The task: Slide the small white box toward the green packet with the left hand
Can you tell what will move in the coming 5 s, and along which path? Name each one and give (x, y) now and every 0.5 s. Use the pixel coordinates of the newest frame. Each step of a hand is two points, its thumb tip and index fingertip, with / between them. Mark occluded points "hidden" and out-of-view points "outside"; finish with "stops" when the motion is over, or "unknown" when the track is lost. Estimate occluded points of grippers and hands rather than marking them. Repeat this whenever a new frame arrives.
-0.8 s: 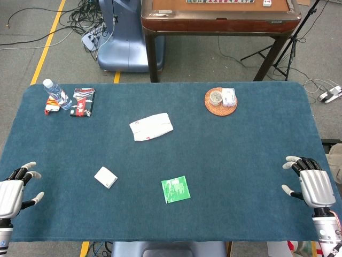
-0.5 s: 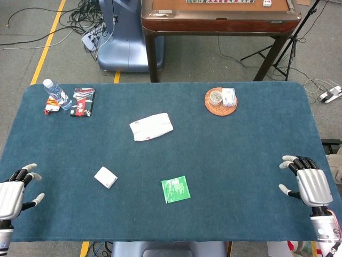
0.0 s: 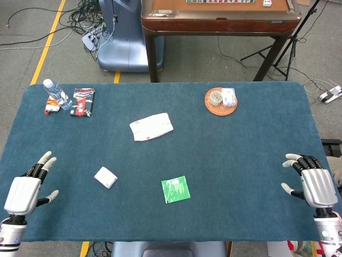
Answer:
small white box: (106, 177) (106, 177) (106, 177) (106, 177) (106, 177) (106, 177) (112, 174) (119, 170) (125, 167) (131, 165) (138, 164)
left hand: (58, 191)/(56, 158) (72, 189)/(75, 155) (83, 186)/(90, 153) (89, 185)/(97, 152) (93, 182)/(100, 150) (97, 180)/(104, 149) (104, 177)/(112, 145) (110, 173)/(119, 141) (116, 168)/(125, 137) (123, 164)/(134, 134) (131, 162)/(143, 134)
right hand: (282, 184)/(283, 165) (285, 184)/(286, 164) (287, 183)/(289, 164) (289, 182)/(292, 163) (290, 182)/(292, 163) (290, 182)/(293, 163) (291, 182)/(293, 163) (291, 182)/(293, 163) (292, 182)/(295, 162) (294, 181)/(297, 161) (297, 180)/(301, 161)

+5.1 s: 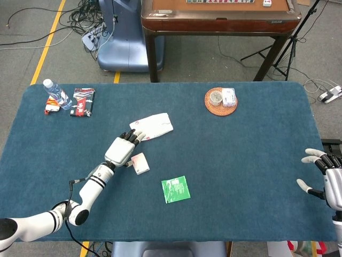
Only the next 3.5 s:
small white box: (140, 163) (151, 164) (157, 163) (162, 164) stops
left hand: (133, 162)/(145, 134) (143, 162)/(158, 135) (149, 162)/(164, 135) (154, 162)/(170, 136) (153, 162)/(169, 135) (136, 163)/(150, 135) (93, 167)/(102, 141) (56, 180)/(59, 157)
right hand: (298, 180)/(302, 161) (302, 179)/(308, 160) (304, 180)/(311, 160) (306, 180)/(313, 160) (305, 180)/(312, 160) (301, 181)/(306, 162) (294, 184)/(297, 164) (290, 186)/(292, 168)

